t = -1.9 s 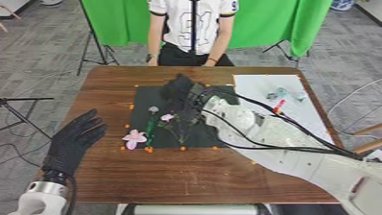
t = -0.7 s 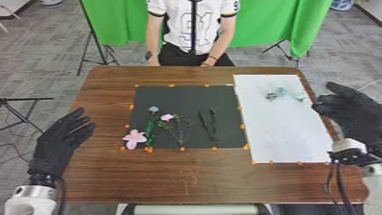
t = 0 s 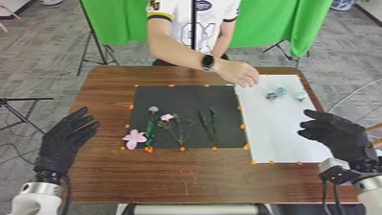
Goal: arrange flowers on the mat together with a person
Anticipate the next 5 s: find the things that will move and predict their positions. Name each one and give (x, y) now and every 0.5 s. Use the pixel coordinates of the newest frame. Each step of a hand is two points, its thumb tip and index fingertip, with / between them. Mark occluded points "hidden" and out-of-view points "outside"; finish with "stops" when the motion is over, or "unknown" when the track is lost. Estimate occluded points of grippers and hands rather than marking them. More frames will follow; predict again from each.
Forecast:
dark blue flower: (271, 96) (271, 96) (269, 94) hidden (187, 117) stops
pale mint flower: (301, 96) (301, 96) (301, 96) (301, 96) (301, 96) hidden hidden hidden hidden hidden (227, 88)
left robot hand: (95, 130)/(99, 123) (100, 131)/(103, 125) (105, 129)/(109, 122) (103, 128)/(107, 122) (104, 129)/(107, 123) (103, 129)/(107, 123) (102, 129)/(106, 123) stops
right robot hand: (298, 133)/(300, 124) (286, 134)/(287, 127) (285, 132)/(285, 124) (284, 131)/(285, 124) (281, 131)/(282, 123) (281, 106)/(279, 97) (286, 99)/(285, 90) (291, 98)/(293, 89) (297, 97)/(300, 89) (297, 97)/(300, 88) (243, 93)/(240, 83)
human hand on the left: (251, 81)/(258, 82) (274, 96)/(285, 97) (259, 96)/(266, 96) (199, 110)/(204, 112) (173, 61)/(172, 67) (157, 65)/(154, 69) (155, 69)/(151, 73) stops

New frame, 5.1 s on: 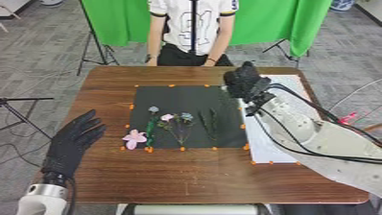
teal flower: (276, 87) (276, 87) (276, 87) (276, 87) (276, 87) (276, 87) (276, 87) (276, 87) (276, 87) hidden (224, 122)
pale mint flower: (227, 88) (207, 97) (209, 101) (207, 102) (207, 103) (207, 104) (207, 104) (207, 104) (207, 104) (207, 104) hidden
right robot hand: (229, 92)/(226, 82) (210, 100)/(204, 90) (212, 105)/(206, 94) (210, 105)/(204, 95) (208, 107)/(201, 98) (220, 111)/(215, 103) (274, 123)/(277, 115) (277, 130)/(278, 122) (270, 133)/(272, 125) stops
human hand on the left: (156, 69)/(153, 73) (156, 69)/(153, 73) (156, 69)/(153, 73) (156, 69)/(153, 73) (156, 69)/(153, 73) (156, 69)/(153, 73) (158, 67)/(154, 71) (165, 59)/(162, 63) (261, 75)/(267, 74) (273, 86)/(279, 85) (233, 115)/(240, 118)

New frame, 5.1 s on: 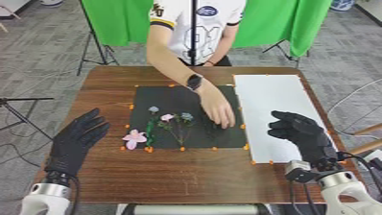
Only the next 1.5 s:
human hand on the left: (225, 121)/(232, 125) (198, 101)/(201, 105) (172, 81)/(171, 85) (156, 69)/(152, 73)

